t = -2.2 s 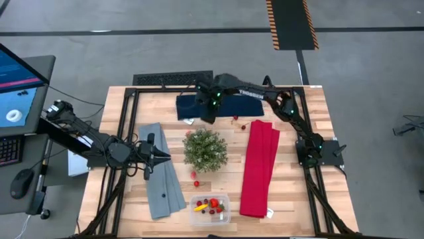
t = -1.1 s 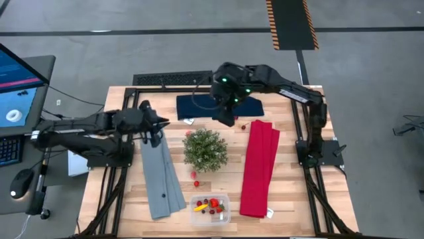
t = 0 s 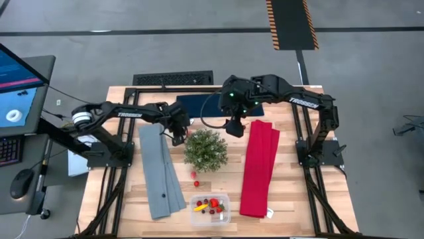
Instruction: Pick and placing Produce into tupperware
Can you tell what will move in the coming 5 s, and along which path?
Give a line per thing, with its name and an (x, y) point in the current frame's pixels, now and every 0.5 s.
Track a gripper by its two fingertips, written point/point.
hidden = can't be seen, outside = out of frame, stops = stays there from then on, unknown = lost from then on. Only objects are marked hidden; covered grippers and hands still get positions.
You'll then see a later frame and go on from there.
small pink fruit: (189, 134) (189, 134) hidden hidden hidden (186, 130) hidden (199, 125) stops
robot's left gripper: (185, 134)/(185, 134) (188, 138)/(188, 138) (191, 138)/(191, 138) (194, 134)/(194, 134) (189, 129)/(189, 129) (189, 129)/(189, 129) (194, 132)/(194, 132) (197, 135)/(197, 135) (194, 131)/(194, 131) (186, 122)/(186, 122) (179, 111)/(179, 111)
robot's right gripper: (223, 128)/(225, 115) (224, 126)/(225, 112) (224, 126)/(225, 112) (223, 126)/(225, 113) (223, 127)/(225, 113) (223, 125)/(225, 112) (223, 125)/(225, 112) (223, 125)/(224, 112) (224, 125)/(226, 112) (227, 119)/(230, 107) (236, 122)/(239, 111)

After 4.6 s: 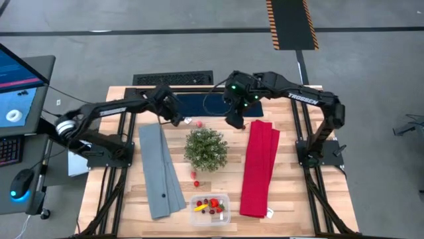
robot's left gripper: (184, 120)/(184, 120) (177, 110)/(177, 110) (178, 108)/(178, 108) (180, 105)/(180, 105) (181, 105)/(181, 105) (181, 108)/(181, 108) stops
robot's right gripper: (226, 121)/(229, 110) (236, 122)/(238, 112) (235, 142)/(237, 133) (233, 140)/(235, 134) (227, 141)/(227, 141) (222, 150)/(222, 150) (219, 143)/(219, 143) (216, 128)/(216, 128) (212, 128)/(212, 128) (222, 133)/(222, 133) (223, 151)/(223, 151)

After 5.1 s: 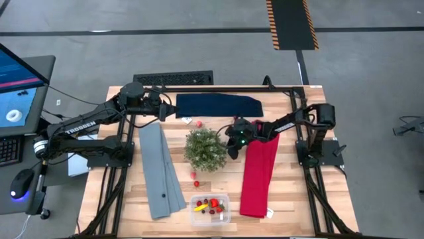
robot's right gripper: (221, 151)/(221, 151) (218, 148)/(218, 148) (220, 151)/(220, 151) (223, 155)/(223, 155) (218, 157)/(218, 157) (216, 155)/(216, 155) (214, 151)/(214, 151) (214, 148)/(214, 148) (217, 141)/(217, 141) (221, 144)/(222, 144) (232, 145)/(232, 145)

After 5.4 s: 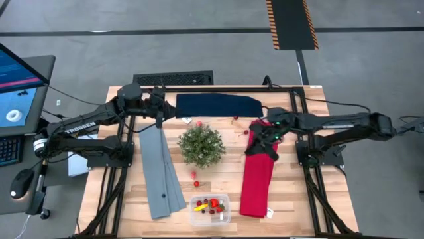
robot's left gripper: (184, 111)/(184, 111) (183, 102)/(183, 102) (179, 105)/(179, 105) (175, 112)/(175, 112) stops
robot's right gripper: (246, 156)/(245, 153) (255, 140)/(255, 138) (251, 134)/(251, 130) (244, 136)/(244, 124) (234, 137)/(231, 125) (224, 130)/(219, 118) (224, 132)/(217, 122) (218, 137)/(210, 127) (217, 138)/(210, 128) (215, 139)/(208, 130) (213, 141)/(205, 132)

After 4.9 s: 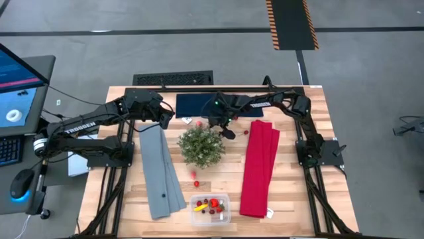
purple grape bunch: hidden hidden hidden hidden (224, 132) (227, 132) (221, 166) (219, 207) (212, 210) (205, 213) (202, 214)
robot's right gripper: (213, 141)/(206, 132) (212, 146)/(205, 138) (211, 145)/(206, 140) (217, 143)/(213, 138) (228, 138)/(224, 134) (231, 134)/(226, 130) (224, 172)/(218, 166) (224, 210)/(217, 203) (218, 214)/(212, 205) (214, 202)/(207, 192) (216, 148)/(214, 134)

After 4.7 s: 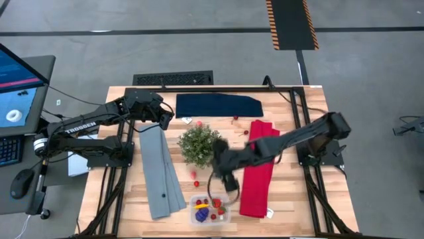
dark red cherry: (246, 132) (246, 132) (246, 132) hidden hidden hidden hidden hidden hidden (238, 141) hidden
robot's right gripper: (212, 178)/(208, 166) (222, 124)/(223, 111) (235, 110)/(237, 100) (242, 127)/(242, 117) (242, 136)/(241, 126) (239, 141)/(239, 134) (240, 139)/(240, 136) (239, 136)/(239, 136) (235, 134)/(235, 134) (236, 135)/(236, 135) (234, 142)/(235, 133)

